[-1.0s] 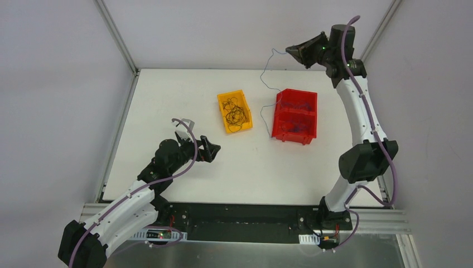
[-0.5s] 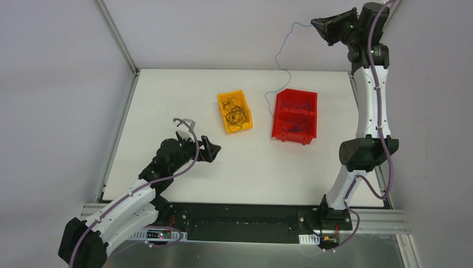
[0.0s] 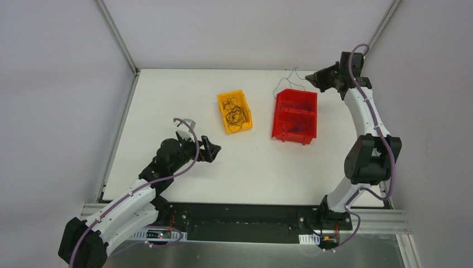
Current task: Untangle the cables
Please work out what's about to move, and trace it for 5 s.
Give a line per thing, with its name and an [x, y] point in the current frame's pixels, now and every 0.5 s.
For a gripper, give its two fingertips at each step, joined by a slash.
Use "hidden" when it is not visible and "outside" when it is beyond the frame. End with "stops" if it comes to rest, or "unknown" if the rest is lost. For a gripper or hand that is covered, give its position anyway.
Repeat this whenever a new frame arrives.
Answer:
thin blue cable: [289, 83] [292, 83] [283, 87] [291, 89] [296, 93] [295, 97] [292, 102] [291, 104] [292, 104] [292, 104] hidden
robot's right gripper: [308, 77]/[308, 77] [315, 59]/[315, 59] [315, 57]/[315, 57] [327, 71]/[327, 71] [353, 85]/[353, 85] [318, 92]/[318, 92] [311, 98]/[311, 98] [303, 110]/[304, 110] [303, 87]/[313, 91] [270, 97]/[281, 95] [270, 102]/[277, 96]

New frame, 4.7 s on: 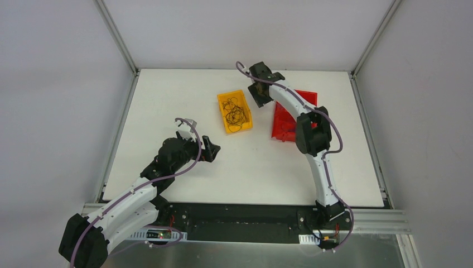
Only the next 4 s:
robot's right gripper: [264, 104]/[273, 99] [273, 98]/[276, 94] [273, 99]/[273, 99] [280, 90]/[280, 90] [298, 101]/[298, 101] [299, 100]/[299, 100] [300, 97]/[300, 97] [297, 103]/[299, 104] [297, 78]/[315, 86]

